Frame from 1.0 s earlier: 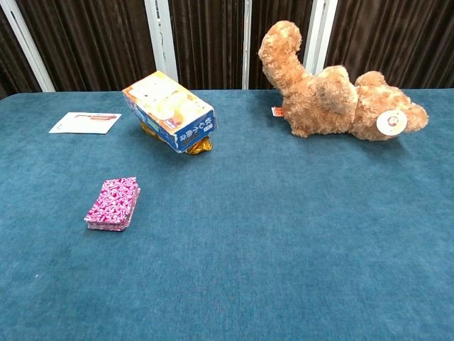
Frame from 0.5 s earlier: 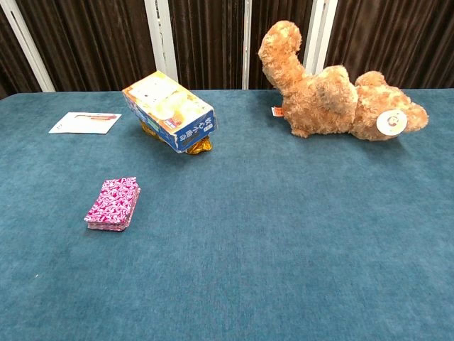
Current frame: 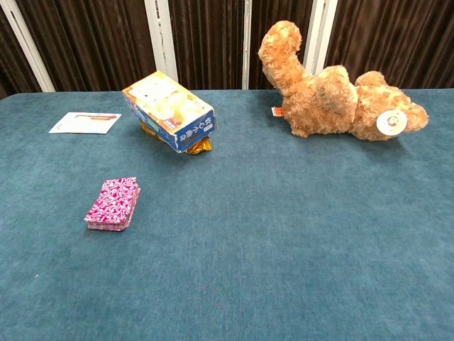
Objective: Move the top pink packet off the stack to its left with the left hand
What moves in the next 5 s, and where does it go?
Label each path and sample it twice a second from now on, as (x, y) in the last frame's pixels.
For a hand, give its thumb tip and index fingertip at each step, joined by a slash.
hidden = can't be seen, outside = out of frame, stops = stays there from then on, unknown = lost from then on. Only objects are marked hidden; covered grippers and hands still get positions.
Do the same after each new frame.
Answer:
pink patterned card packet: (111, 200) (111, 200) (111, 200) (112, 201) (113, 200) (100, 185) (54, 203) (42, 217) (33, 219) stops
pink patterned card packet: (113, 205) (113, 205) (113, 205) (114, 206) (115, 203) (104, 188) (60, 206) (52, 220) (48, 223) stops
left robot hand: outside (39, 222)/(78, 155) (85, 229)/(118, 167) (100, 236)/(131, 178) (107, 227)/(133, 180) (95, 212)/(122, 164) (51, 230)/(82, 182) (37, 245)/(70, 197) (28, 245)/(61, 197) (15, 244)/(49, 189) (11, 247)/(47, 187)

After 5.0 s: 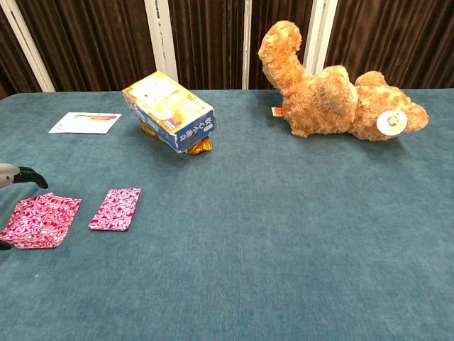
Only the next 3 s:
pink patterned card packet: (32, 219) (32, 219) (35, 221) (34, 205) (13, 195) (0, 216) (0, 224)
pink patterned card packet: (48, 223) (48, 223) (50, 223) (57, 221) stops
left robot hand: (11, 247)/(47, 187) (15, 251)/(50, 192) (20, 248)/(50, 199) (21, 232)/(50, 182) (5, 223)/(25, 173) (0, 239)/(11, 186) (0, 242)/(15, 180)

